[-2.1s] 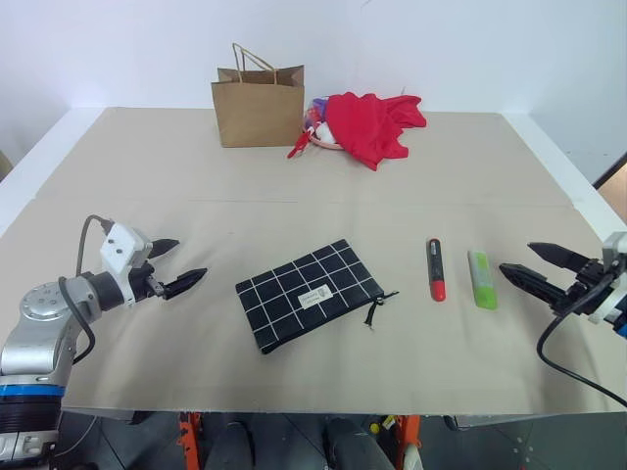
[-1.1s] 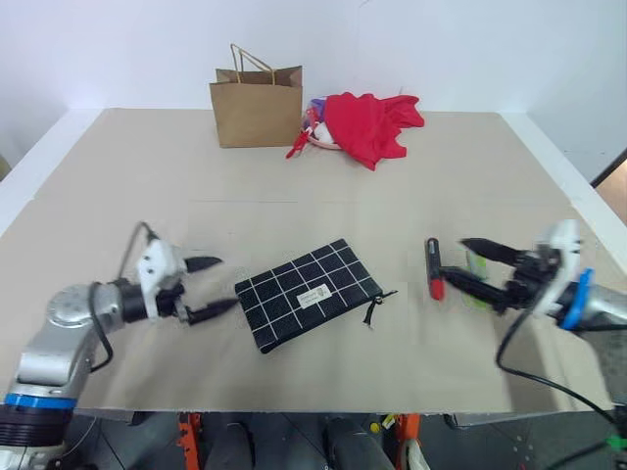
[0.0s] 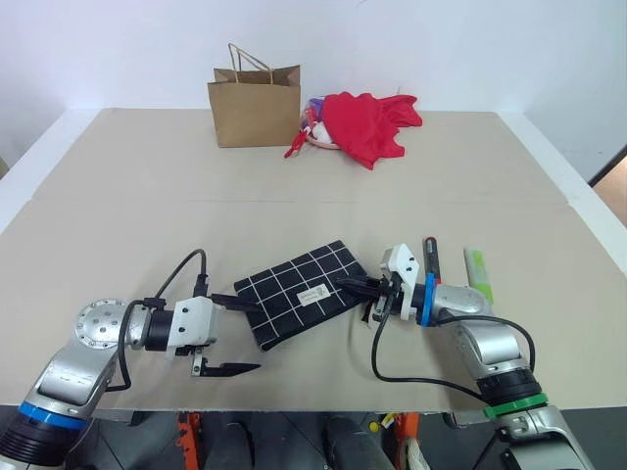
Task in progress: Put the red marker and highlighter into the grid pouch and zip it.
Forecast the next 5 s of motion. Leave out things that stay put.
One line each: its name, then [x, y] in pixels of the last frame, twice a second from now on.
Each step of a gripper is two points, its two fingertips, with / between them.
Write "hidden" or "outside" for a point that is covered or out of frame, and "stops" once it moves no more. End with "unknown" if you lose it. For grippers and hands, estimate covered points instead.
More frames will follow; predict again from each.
black grid pouch: [307, 294] [305, 288] [305, 283] [310, 278] [329, 282] [330, 284] [330, 277] [330, 271] [335, 270] [343, 278] [348, 283]
left gripper: [262, 308]/[262, 365] [269, 303]/[268, 341] [279, 304]/[278, 321] [285, 302]/[284, 307] [282, 297]/[281, 302] [284, 298]/[283, 303] [288, 295]/[287, 300] [291, 292]/[290, 298] [295, 290]/[294, 295] [300, 289]/[298, 294] [303, 287]/[301, 292]
right gripper: [335, 280]/[335, 284] [333, 281]/[333, 285] [332, 282]/[332, 285] [342, 272]/[335, 292] [387, 277]/[374, 318] [379, 275]/[371, 298] [331, 275]/[325, 291] [282, 275]/[280, 283] [262, 263]/[256, 279] [356, 243]/[333, 264] [472, 243]/[439, 252]

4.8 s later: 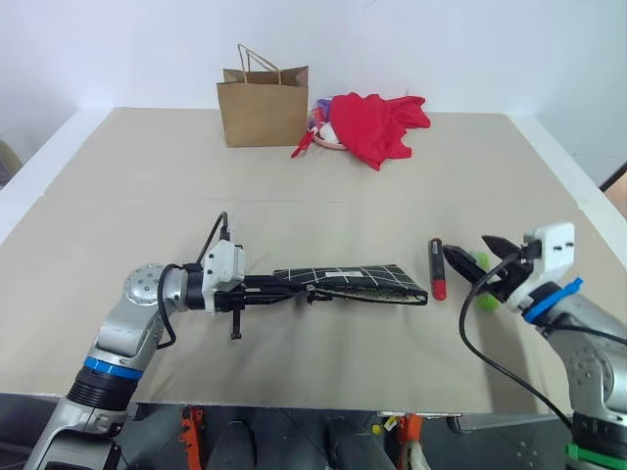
black grid pouch: [349, 284] [347, 283] [346, 281] [352, 292] [356, 296] [357, 297] [354, 286] [357, 296] [360, 300] [362, 302] [365, 305]
red-capped black marker: [438, 269] [432, 268] [426, 267] [418, 234] [406, 301] [404, 316] [389, 299] [365, 299] [362, 301] [364, 303] [366, 308]
green highlighter: [484, 281] [483, 281] [482, 280] [488, 284] [488, 283] [488, 282] [489, 283] [490, 283] [491, 283] [474, 277] [428, 207]
left gripper: [304, 287]/[302, 292] [303, 287]/[301, 292] [302, 287]/[300, 292] [305, 293]/[303, 298] [307, 297]/[305, 302] [312, 300]/[310, 305] [313, 301]/[311, 305] [313, 300]/[311, 305] [313, 300]/[311, 305] [315, 298]/[312, 303] [316, 303]/[315, 307]
right gripper: [481, 236]/[443, 247] [458, 253]/[432, 261] [436, 270]/[421, 274] [428, 240]/[419, 250] [419, 295]/[414, 316] [416, 307]/[411, 329] [397, 285]/[393, 333] [453, 270]/[445, 299] [501, 281]/[465, 288] [482, 287]/[465, 291] [448, 212]/[433, 232]

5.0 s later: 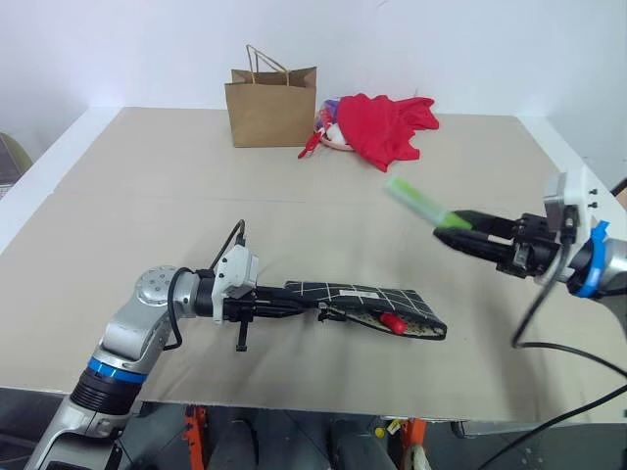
black grid pouch: [365, 305] [363, 300] [362, 288] [360, 291] [359, 289] [356, 288] [360, 291] [360, 292] [362, 293] [361, 290] [362, 284]
red-capped black marker: [366, 308] [368, 303] [367, 292] [367, 295] [367, 295] [367, 295] [372, 299] hidden hidden hidden hidden
green highlighter: [428, 207] [404, 291] [398, 318] [404, 314] [403, 308] [383, 301] [361, 297] hidden hidden hidden hidden
right gripper: [448, 212]/[433, 232] [427, 286]/[418, 312] [420, 312]/[413, 338] [428, 307]/[421, 333] [426, 300]/[419, 326] [408, 293]/[403, 324] [391, 299]/[401, 360] [350, 285]/[350, 333] [328, 288]/[327, 309] [403, 294]/[403, 300] [462, 294]/[462, 300]

